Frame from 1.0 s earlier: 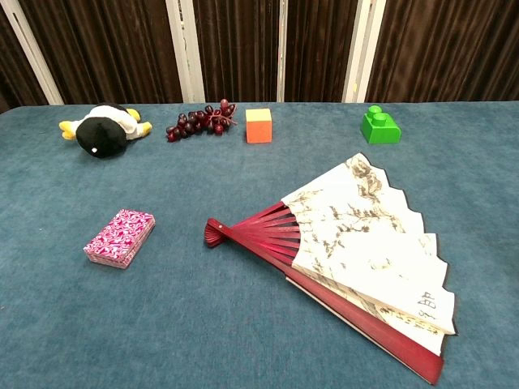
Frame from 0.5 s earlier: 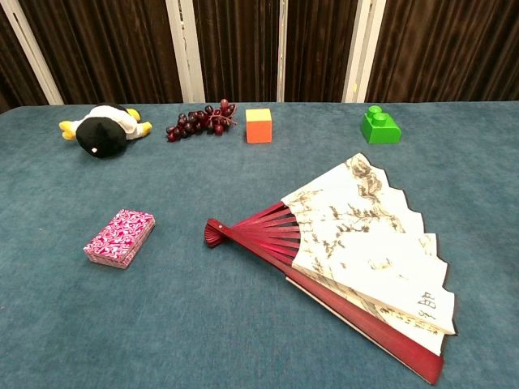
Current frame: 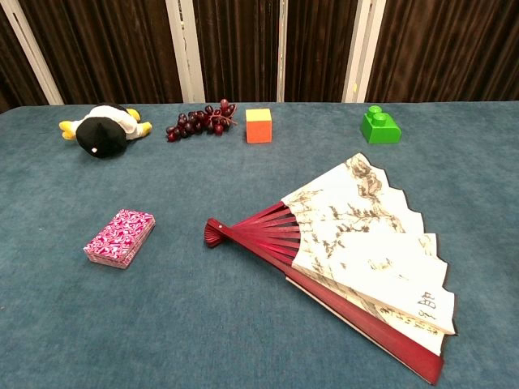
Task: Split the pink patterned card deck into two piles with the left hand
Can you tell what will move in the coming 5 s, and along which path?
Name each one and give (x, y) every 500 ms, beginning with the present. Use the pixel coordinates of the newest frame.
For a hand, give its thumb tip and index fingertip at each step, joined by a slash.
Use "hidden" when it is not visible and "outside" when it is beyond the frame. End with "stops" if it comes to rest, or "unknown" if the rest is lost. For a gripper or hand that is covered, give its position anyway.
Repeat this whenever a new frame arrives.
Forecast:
thick pink patterned card stack: (119, 237) (119, 237) (119, 237) (122, 238) (127, 229) (112, 269) (122, 305) stops
left robot hand: outside (31, 244)/(77, 174) (92, 254)/(131, 194) (109, 268)/(142, 215) (116, 256)/(149, 201) (88, 298)/(140, 227) (83, 308)/(147, 219) (80, 267)/(126, 201) (98, 263)/(133, 209) (102, 266)/(134, 214) (103, 263)/(133, 213)

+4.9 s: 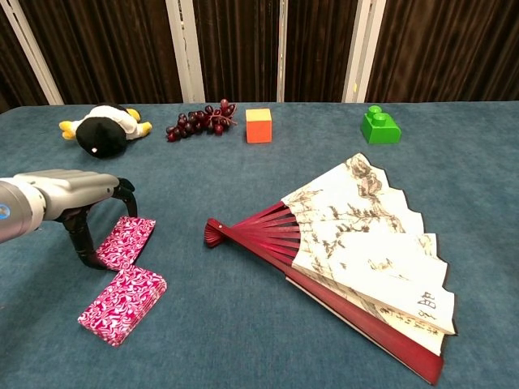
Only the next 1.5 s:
thin pink patterned card stack: (124, 242) (122, 229) (78, 231) (50, 242)
left robot hand: (104, 267)/(134, 216) (99, 252)/(130, 203) (52, 255)/(88, 205) (14, 252)/(57, 191)

